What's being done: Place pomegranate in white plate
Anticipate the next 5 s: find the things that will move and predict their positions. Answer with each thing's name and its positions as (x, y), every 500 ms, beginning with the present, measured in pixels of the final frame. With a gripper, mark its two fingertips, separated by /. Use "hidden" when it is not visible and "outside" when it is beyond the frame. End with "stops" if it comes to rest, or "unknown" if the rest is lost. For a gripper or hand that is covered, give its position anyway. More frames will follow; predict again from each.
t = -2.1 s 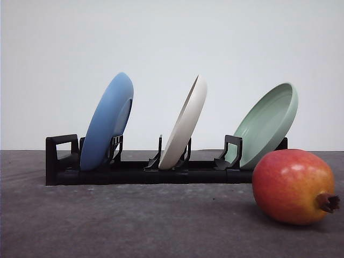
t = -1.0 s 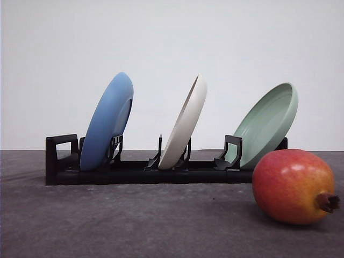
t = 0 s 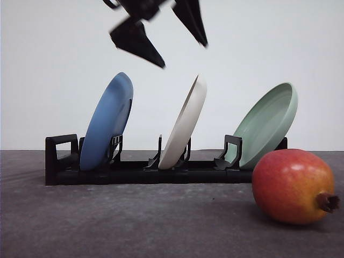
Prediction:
white plate: (183, 123) (183, 123) (185, 109) (189, 87) (189, 60) (145, 70) (78, 135) (98, 172) (104, 204) (102, 219) (102, 219)
robot's left gripper: (176, 63)/(206, 47) (198, 100)/(226, 91) (211, 108)/(214, 107) (213, 108)/(213, 108) (226, 19)/(226, 19) outside (127, 124)/(127, 124) (147, 191)/(147, 191) (150, 215)/(166, 243) (141, 187)/(180, 242) outside

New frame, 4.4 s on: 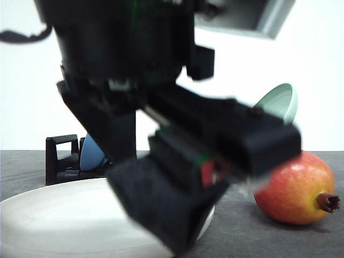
red pomegranate: (294, 187) (294, 187) (294, 187) (294, 187) (285, 173) (226, 156) (112, 168) (119, 191) (119, 191) (116, 190) (115, 190)
robot's left gripper: (141, 196)/(178, 257) (102, 2)/outside outside outside outside outside outside outside outside outside outside
robot's right gripper: outside outside (259, 81)/(300, 110) (257, 179)/(307, 193) (270, 197)/(305, 204) (188, 132)/(219, 142) (80, 178)/(123, 185) (74, 204)/(137, 208) (94, 150)/(154, 165) outside outside

